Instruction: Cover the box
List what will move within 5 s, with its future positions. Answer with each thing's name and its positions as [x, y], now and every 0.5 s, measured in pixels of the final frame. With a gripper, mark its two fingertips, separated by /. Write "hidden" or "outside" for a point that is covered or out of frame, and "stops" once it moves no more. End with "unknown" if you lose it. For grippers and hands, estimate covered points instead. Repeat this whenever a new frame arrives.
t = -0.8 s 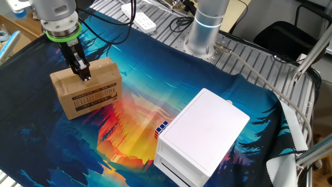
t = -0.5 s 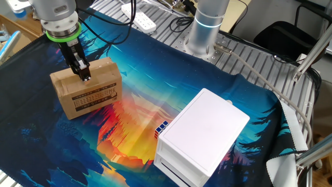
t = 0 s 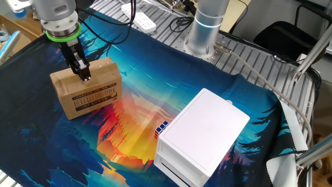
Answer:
gripper: [86, 82]/[81, 75] [86, 82]/[81, 75] [89, 84]/[84, 77] [92, 84]/[85, 75] [87, 75]/[78, 64] [81, 75]/[75, 67] [82, 76]/[74, 64] [84, 75]/[76, 64] [82, 77]/[76, 64] [82, 78]/[74, 61] [81, 74]/[71, 58]

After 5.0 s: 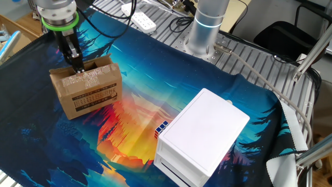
gripper: [80, 74]/[71, 59] [81, 78]/[74, 67] [81, 80]/[74, 67] [82, 81]/[75, 69] [80, 79]/[76, 72] [78, 81]/[74, 74] [79, 82]/[74, 75] [79, 83]/[74, 76] [80, 84]/[76, 76] [77, 76]/[73, 69] [77, 61]/[73, 53]

